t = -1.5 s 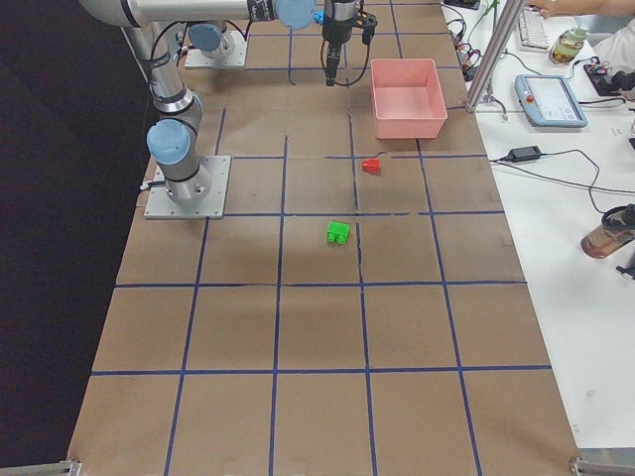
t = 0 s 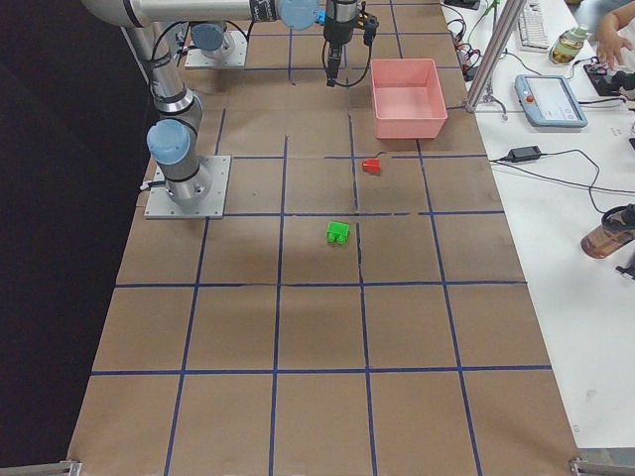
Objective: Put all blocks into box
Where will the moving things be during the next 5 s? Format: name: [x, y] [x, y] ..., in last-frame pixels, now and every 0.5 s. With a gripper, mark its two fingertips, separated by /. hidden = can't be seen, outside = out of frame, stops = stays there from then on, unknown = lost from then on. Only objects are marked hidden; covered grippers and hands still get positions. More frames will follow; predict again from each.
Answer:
green block: [337, 233] [337, 233] [337, 233] [337, 233] [337, 233] [337, 233] [337, 233] [337, 232] [337, 231] [348, 206] [358, 180]
blue block: [324, 19] [324, 19] [324, 19] [324, 19] [324, 19] [324, 19] [325, 18] [326, 18] [327, 17] [345, 11] [362, 6]
robot's left gripper: outside outside outside outside [333, 11]/[321, 18] [332, 18]/[320, 25] [333, 20]/[320, 26] [333, 22]/[320, 27] [333, 21]/[323, 25] [338, 12]/[328, 17] [357, 3]/[346, 9]
robot's right gripper: [335, 69]/[332, 89] [344, 99]/[340, 121] [354, 157]/[345, 182] [361, 195]/[351, 219] [351, 214]/[342, 237] [344, 220]/[339, 244] [341, 222]/[336, 245] [339, 225]/[335, 243] [340, 227]/[336, 242] [354, 222]/[351, 237] [364, 190]/[360, 207]

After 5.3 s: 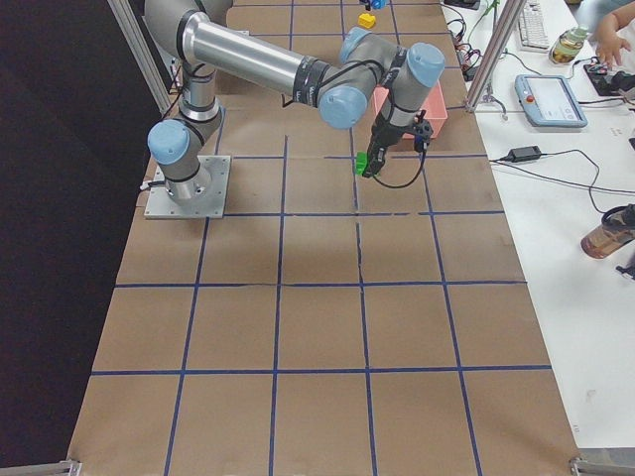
green block: [365, 164] [368, 142] [370, 127] [370, 126] [373, 119] [384, 97] [393, 97] [401, 106] [410, 116] stops
blue block: [374, 2] hidden hidden hidden hidden [390, 94] [390, 94] [390, 94] [390, 94] [390, 94] hidden
robot's left gripper: [377, 4]/[367, 11] [406, 27]/[397, 35] [404, 67]/[395, 77] [404, 66]/[392, 79] [395, 33]/[384, 44] outside/[373, 5] outside outside/[355, 3] [369, 5]/[360, 12] [369, 13]/[359, 21] [371, 15]/[362, 24]
robot's right gripper: [367, 163]/[365, 179] [372, 129]/[370, 144] [371, 125]/[369, 139] [371, 125]/[369, 139] [374, 120]/[373, 133] [387, 90]/[386, 102] [401, 91]/[400, 101] [412, 88]/[411, 102] [408, 78]/[408, 95] [391, 98]/[390, 115] [377, 134]/[374, 153]

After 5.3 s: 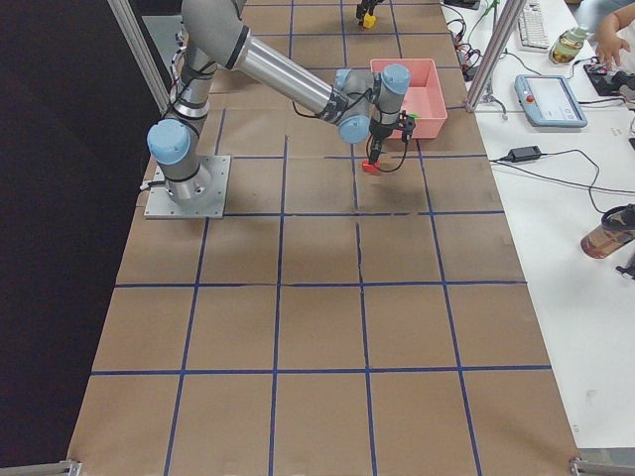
red block: [371, 166] [371, 166] [372, 166] [373, 165] [376, 163] [382, 154] [391, 136] [401, 119] [399, 112] [391, 111] [384, 110]
yellow block: [367, 20] [371, 20] [375, 20] [386, 24] [405, 41] [414, 57] hidden hidden hidden hidden [398, 83]
robot's left gripper: [371, 18]/[362, 26] [369, 19]/[363, 25] [371, 17]/[365, 23] [384, 22]/[380, 29] [405, 38]/[404, 47] [406, 64]/[406, 74] [397, 59]/[395, 74] [377, 22]/[377, 35] outside/[360, 5] outside outside
robot's right gripper: [375, 144]/[371, 163] [373, 154]/[367, 173] [369, 156]/[364, 174] [369, 160]/[366, 172] [369, 162]/[367, 169] [379, 155]/[377, 162] [390, 134]/[388, 142] [394, 119]/[393, 126] [404, 92]/[404, 99] [401, 94]/[401, 101] [401, 92]/[402, 105]

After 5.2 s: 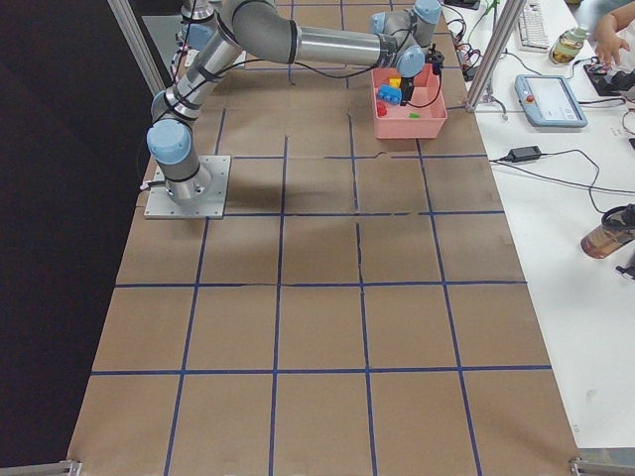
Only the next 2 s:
robot's right gripper: [402, 89]/[403, 105] [399, 86]/[400, 103] [371, 77]/[371, 96] [339, 73]/[338, 93] [340, 68]/[338, 87]

